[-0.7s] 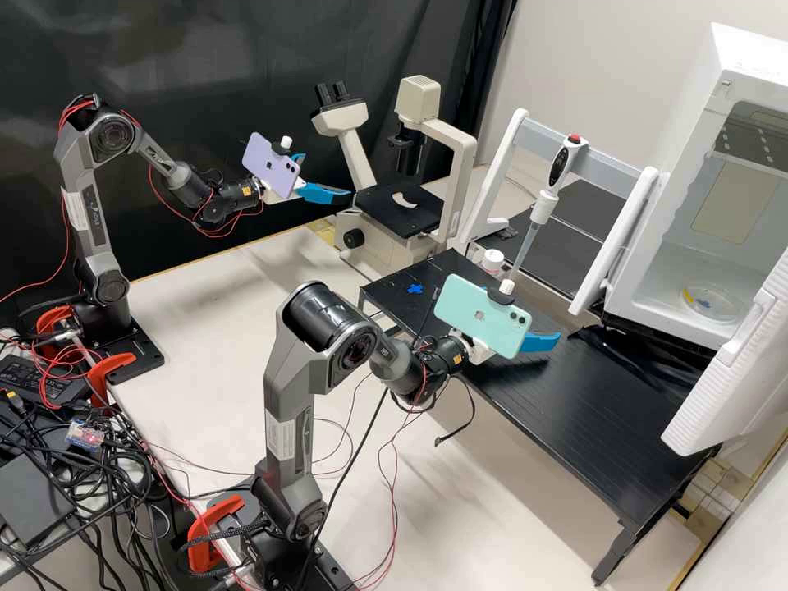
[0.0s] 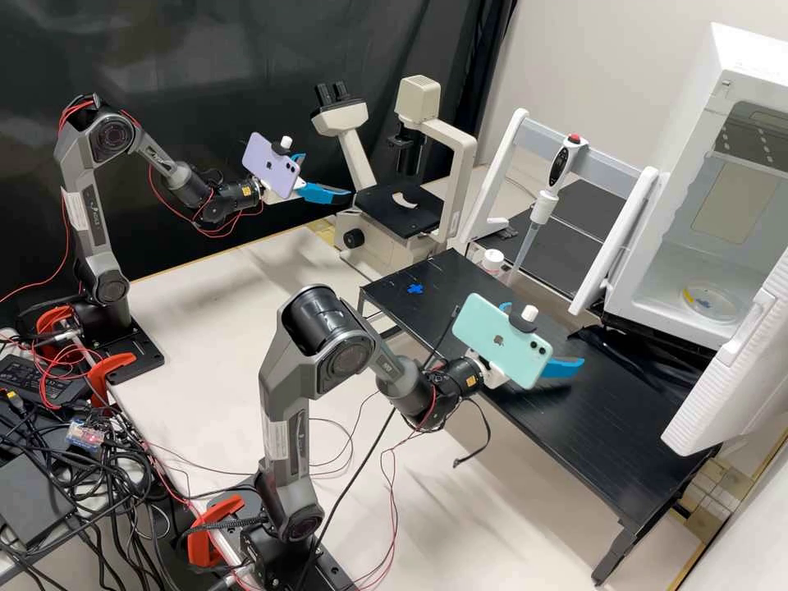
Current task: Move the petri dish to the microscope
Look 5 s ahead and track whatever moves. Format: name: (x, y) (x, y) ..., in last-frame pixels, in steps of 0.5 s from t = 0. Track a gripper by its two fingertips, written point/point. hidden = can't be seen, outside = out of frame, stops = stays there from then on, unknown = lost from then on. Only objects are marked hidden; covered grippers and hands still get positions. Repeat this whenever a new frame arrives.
clear petri dish: (710, 302) (710, 302) (710, 302) (710, 302) (710, 302) (710, 302) (710, 302) (710, 302) (708, 304) (706, 309) (694, 328)
robot's right gripper: (575, 363)/(513, 312) (651, 378)/(588, 313) (717, 368)/(657, 298) (737, 327)/(671, 270) (748, 333)/(681, 284) (733, 327)/(667, 278) (725, 316)/(681, 284) (731, 322)/(688, 290) (729, 332)/(687, 299) (726, 338)/(683, 304) (726, 354)/(682, 315)

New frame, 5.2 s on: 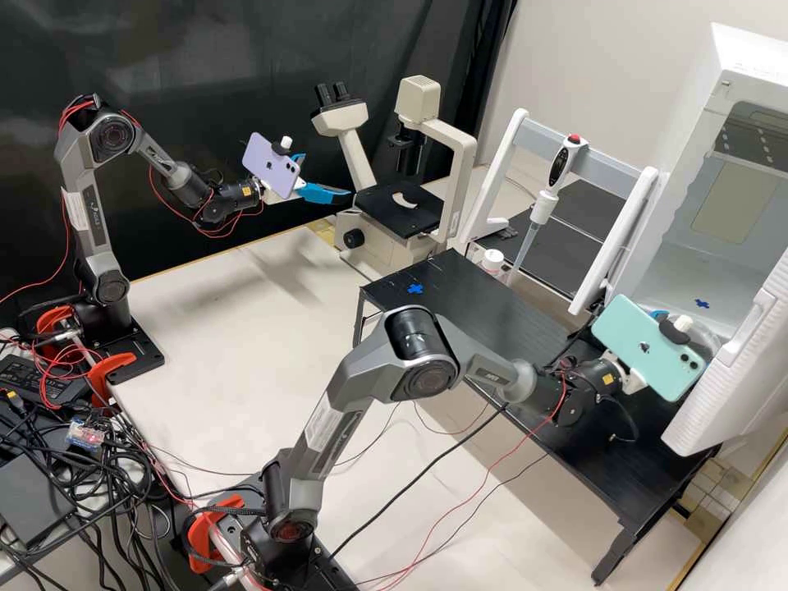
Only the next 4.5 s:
clear petri dish: (688, 336) (589, 288) (461, 229) hidden hidden hidden hidden hidden hidden (403, 197)
robot's right gripper: (713, 363)/(670, 322) (613, 308)/(565, 273) (460, 220)/(408, 209) (408, 198)/(359, 192) (401, 205)/(356, 198) (419, 210)/(378, 202) (419, 212)/(379, 202) (432, 222)/(372, 207) (423, 221)/(362, 206) (401, 222)/(331, 206)

